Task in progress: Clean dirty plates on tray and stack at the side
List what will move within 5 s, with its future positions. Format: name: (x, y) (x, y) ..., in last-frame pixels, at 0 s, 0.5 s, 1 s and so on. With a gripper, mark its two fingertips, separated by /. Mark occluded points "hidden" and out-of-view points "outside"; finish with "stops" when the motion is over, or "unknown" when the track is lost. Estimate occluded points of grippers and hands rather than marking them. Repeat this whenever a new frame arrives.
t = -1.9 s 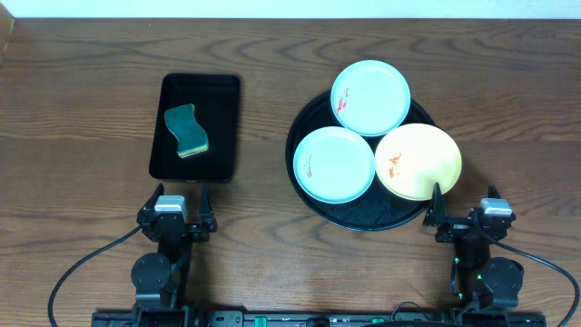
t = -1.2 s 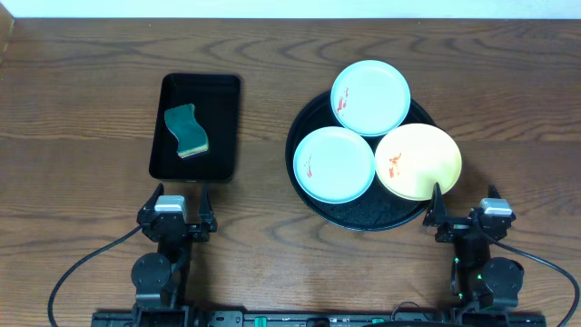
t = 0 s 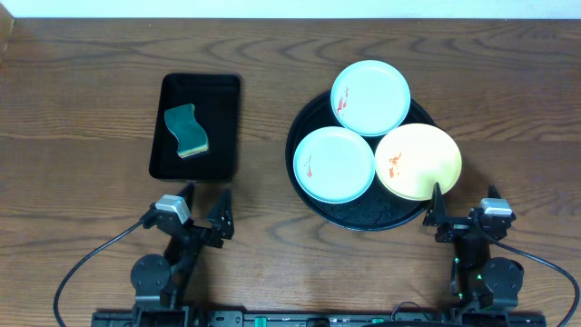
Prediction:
green and yellow sponge: (186, 130) (186, 130) (186, 130) (186, 130) (186, 130) (186, 130) (186, 130) (187, 130) (186, 127) (183, 119) (179, 103)
robot's left gripper: (199, 180)/(234, 189) (213, 178)/(237, 202) (157, 153)/(201, 149) (156, 85)/(198, 79) (166, 103)/(200, 91) (174, 124)/(204, 108) (176, 121)/(205, 105) (177, 122)/(206, 110) (184, 119)/(199, 114) (186, 110)/(190, 109) (168, 71)/(173, 69)

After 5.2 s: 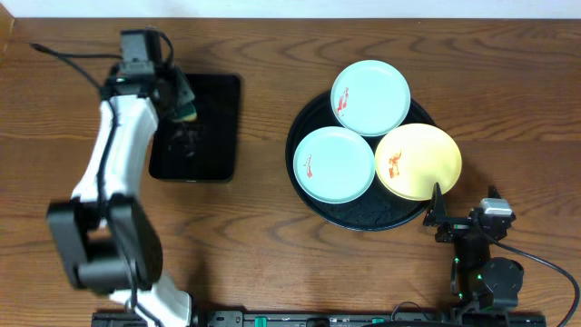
green and yellow sponge: (178, 95) (170, 69) (162, 49) (162, 47) (162, 47) (162, 47) (162, 47) (172, 69) (184, 92) (170, 65) (183, 84)
robot's left gripper: (178, 80)/(182, 78) (174, 55)/(178, 53) (163, 30)/(168, 28) (162, 27)/(167, 25) (162, 27)/(167, 25) (162, 27)/(167, 25) (162, 27)/(167, 25) (163, 28)/(168, 26) (187, 78)/(192, 77) (180, 62)/(185, 60) (153, 38)/(159, 36)

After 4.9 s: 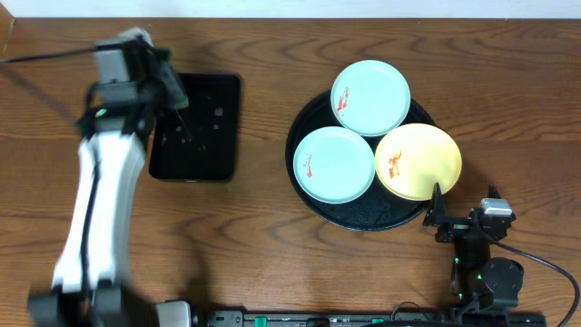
green and yellow sponge: (172, 79) (229, 104) (287, 130) (333, 161) (333, 165) (334, 167) stops
robot's left gripper: (170, 60)/(175, 59) (167, 66)/(173, 64) (297, 117)/(301, 117) (347, 152)/(351, 152) (344, 158)/(349, 157) (347, 160)/(352, 159) stops
robot's right gripper: (437, 186)/(487, 188) (437, 186)/(487, 188) (437, 186)/(487, 188) (437, 186)/(487, 188) (423, 187)/(468, 183) (415, 193)/(456, 184) (412, 137)/(443, 133) (381, 123)/(417, 128) (353, 134)/(382, 131) (359, 144)/(371, 142) (362, 149)/(372, 147)

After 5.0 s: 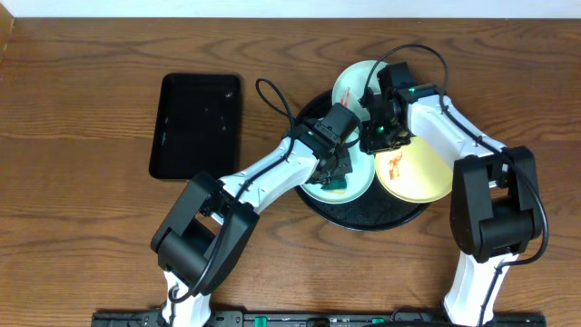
green and yellow sponge: (335, 171) (338, 165) (337, 162) (334, 161) (330, 158) (328, 157) (327, 159) (315, 146) (304, 128) (303, 123) (303, 118)
robot's left gripper: (346, 164)/(351, 163) (349, 160)/(354, 159) (353, 154)/(360, 153) (344, 154)/(353, 153) (339, 149)/(347, 149) (339, 147)/(346, 147) (332, 148)/(338, 148) (313, 140)/(319, 140) (321, 110)/(326, 109) (333, 127)/(337, 126) (323, 122)/(327, 121)

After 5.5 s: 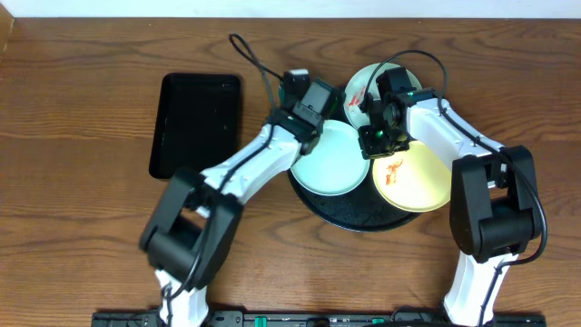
green and yellow sponge: (302, 114) (318, 138) (320, 148) (317, 142) (324, 134) (323, 148) (321, 149) (320, 149) (320, 150) (319, 151) (313, 149)
robot's left gripper: (303, 101)/(308, 101) (340, 123)/(344, 123) (324, 144)/(328, 143) (309, 133)/(313, 133) (335, 118)/(340, 117) (330, 141)/(347, 140) (324, 136)/(346, 136) (321, 134)/(347, 136) (322, 137)/(344, 139) (329, 141)/(335, 142) (314, 145)/(318, 146)

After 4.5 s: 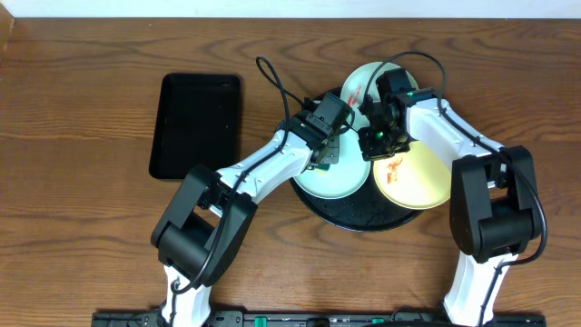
green and yellow sponge: (319, 151) (313, 149) (318, 145) (329, 149) (323, 151) (295, 137) (228, 120) (195, 127) stops
light blue plate: (330, 161) (330, 162) (330, 163) (330, 163) (330, 162) (330, 162) (333, 154) (346, 119) (344, 113) (371, 108) (417, 102)
robot's left gripper: (329, 141)/(335, 142) (314, 145)/(318, 146) (306, 131)/(310, 131) (344, 142)/(348, 142) (324, 148)/(328, 148) (292, 127)/(296, 127) (227, 99)/(231, 97) (191, 111)/(195, 108) stops
robot's right gripper: (367, 157)/(367, 157) (367, 157)/(367, 157) (367, 157)/(367, 157) (367, 157)/(367, 157) (367, 158)/(367, 158) (366, 159)/(366, 159) (371, 146)/(371, 146) (390, 97)/(390, 97) (366, 87)/(366, 87) (370, 86)/(370, 86) (413, 78)/(413, 78)

